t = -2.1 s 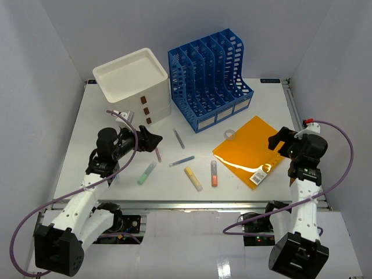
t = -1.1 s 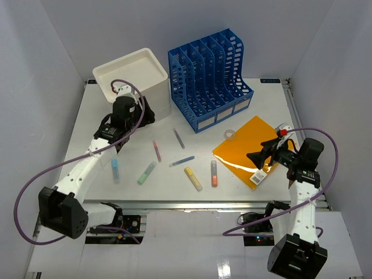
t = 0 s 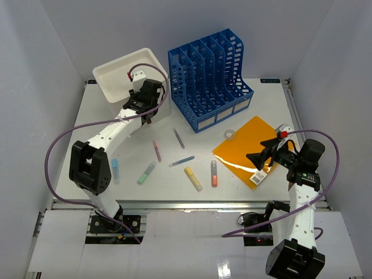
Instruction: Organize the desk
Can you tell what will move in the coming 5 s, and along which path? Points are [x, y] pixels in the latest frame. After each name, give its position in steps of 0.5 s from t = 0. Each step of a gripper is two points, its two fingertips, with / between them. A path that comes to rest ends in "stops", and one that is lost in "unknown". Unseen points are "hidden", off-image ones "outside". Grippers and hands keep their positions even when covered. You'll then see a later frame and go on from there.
white drawer with brown tab: [136, 90] [136, 90] [139, 94] [146, 106] stops
clear tape roll: [230, 135] [230, 135] [230, 135] [230, 135] [230, 135] [230, 135] [230, 135] [230, 135] [222, 129] [195, 113] [163, 99]
robot's left gripper: [140, 104]/[147, 101] [143, 102]/[146, 101] [147, 106]/[148, 106] [154, 122]/[155, 121] [152, 129]/[170, 126] [147, 148]/[162, 151] [144, 159]/[157, 161] [145, 160]/[157, 161] [146, 160]/[158, 161] [141, 151]/[150, 154] [140, 153]/[149, 154]
robot's right gripper: [247, 154]/[260, 142] [247, 154]/[260, 142] [247, 154]/[260, 142] [247, 154]/[260, 142] [238, 147]/[251, 137] [232, 138]/[246, 132] [232, 133]/[240, 130] [233, 133]/[236, 132] [232, 133]/[232, 133] [185, 98]/[186, 97] [161, 95]/[162, 94]

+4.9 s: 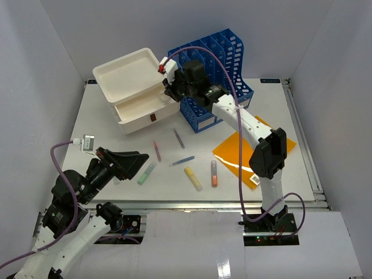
white drawer with brown tab: [146, 106] [146, 106] [146, 106] [146, 106] [146, 106] [140, 98] [132, 86] stops
clear tape roll: [164, 98] [155, 103] [155, 104] [155, 104] hidden hidden hidden hidden hidden hidden hidden
robot's left gripper: [139, 151]/[148, 154] [143, 153]/[153, 153] [159, 154]/[169, 153] [162, 139]/[166, 140] [163, 125]/[166, 129] [150, 112]/[160, 121] [141, 98]/[155, 108] [141, 99]/[157, 106] [137, 115]/[149, 113] [139, 114]/[150, 110] [140, 108]/[145, 106]
robot's right gripper: [165, 92]/[166, 91] [158, 101]/[168, 88] [213, 111]/[221, 93] [232, 157]/[235, 147] [236, 157]/[239, 147] [237, 156]/[240, 146] [239, 155]/[242, 145] stops

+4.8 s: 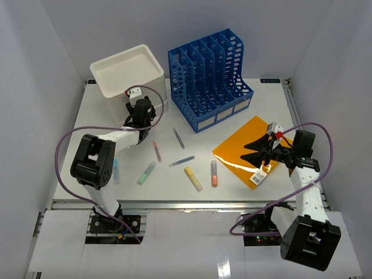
white drawer with brown tab: [137, 98] [137, 98] [142, 110] [144, 115] stops
robot's left gripper: [138, 111]/[148, 107] [142, 108]/[143, 107] [149, 124]/[151, 123] [147, 129]/[161, 125] [156, 137]/[171, 139] [152, 167]/[165, 166] [143, 159]/[157, 157] [137, 159]/[151, 157] [138, 160]/[152, 158] [140, 160]/[154, 159] [141, 161]/[155, 159]
robot's right gripper: [240, 155]/[244, 146] [240, 155]/[244, 146] [240, 156]/[244, 146] [240, 157]/[246, 144] [226, 166]/[234, 150] [209, 172]/[220, 159] [205, 174]/[218, 165] [210, 172]/[218, 166] [209, 172]/[211, 168] [167, 112]/[167, 107] [145, 113]/[144, 100]

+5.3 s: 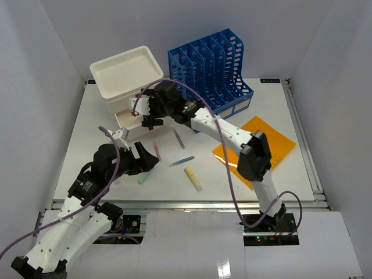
green highlighter: [147, 173] [147, 173] [147, 173] [147, 173] [149, 171] [152, 169] [152, 139] [140, 112] [136, 110] stops
robot's left gripper: [143, 162]/[158, 159] [152, 158]/[169, 159] [142, 164]/[159, 170] [146, 165]/[158, 171] [150, 165]/[157, 169] [152, 163]/[157, 165] [144, 122]/[147, 120] [130, 110]/[130, 106] [127, 112]/[127, 105] [129, 111]/[130, 97] [125, 122]/[137, 114]
robot's right gripper: [150, 117]/[150, 96] [216, 168]/[214, 146] [227, 172]/[228, 152] [229, 172]/[230, 151] [230, 171]/[231, 150] [230, 171]/[232, 150] [230, 171]/[232, 150] [231, 170]/[234, 149] [231, 170]/[234, 151] [222, 180]/[222, 162] [193, 182]/[199, 166]

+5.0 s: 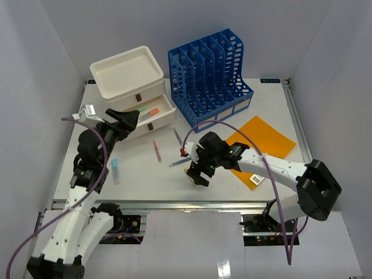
yellow highlighter: [194, 179] [193, 180] [194, 178] [194, 174] hidden hidden [149, 114] stops
robot's left gripper: [126, 120]/[137, 111] [115, 145]/[129, 139] [114, 154]/[128, 148] [116, 157]/[129, 151] [122, 160]/[134, 154] [121, 160]/[134, 153] [120, 155]/[137, 146] [115, 148]/[135, 145] [114, 151]/[133, 152] [104, 140]/[124, 139] [105, 152]/[123, 157]
robot's right gripper: [195, 183]/[200, 166] [188, 184]/[198, 169] [190, 178]/[193, 174] [191, 177]/[191, 172] [150, 118]/[149, 113] [147, 112]/[143, 100] [161, 119]/[160, 96] [212, 172]/[208, 150] [219, 170]/[217, 148] stops

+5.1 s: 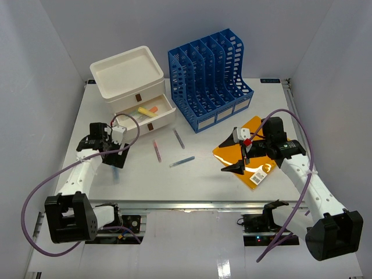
blue highlighter: [115, 171] [115, 171] hidden [110, 158] [106, 128] [129, 113] [144, 113] [140, 116] stops
robot's left gripper: [105, 158]/[123, 164] [111, 169]/[127, 174] [113, 170]/[123, 173] [112, 169]/[116, 170] [89, 119]/[93, 116] [142, 118]/[143, 114] [141, 113]/[141, 107] [142, 111]/[145, 94] [153, 127]/[154, 127] [148, 145]/[148, 144] [147, 125]/[147, 120]
robot's right gripper: [220, 169]/[218, 147] [221, 169]/[219, 147] [221, 169]/[219, 147] [221, 168]/[220, 147] [222, 168]/[221, 146] [224, 164]/[224, 143] [225, 163]/[226, 143] [226, 164]/[227, 144] [227, 164]/[228, 144] [230, 162]/[231, 144] [230, 162]/[231, 144]

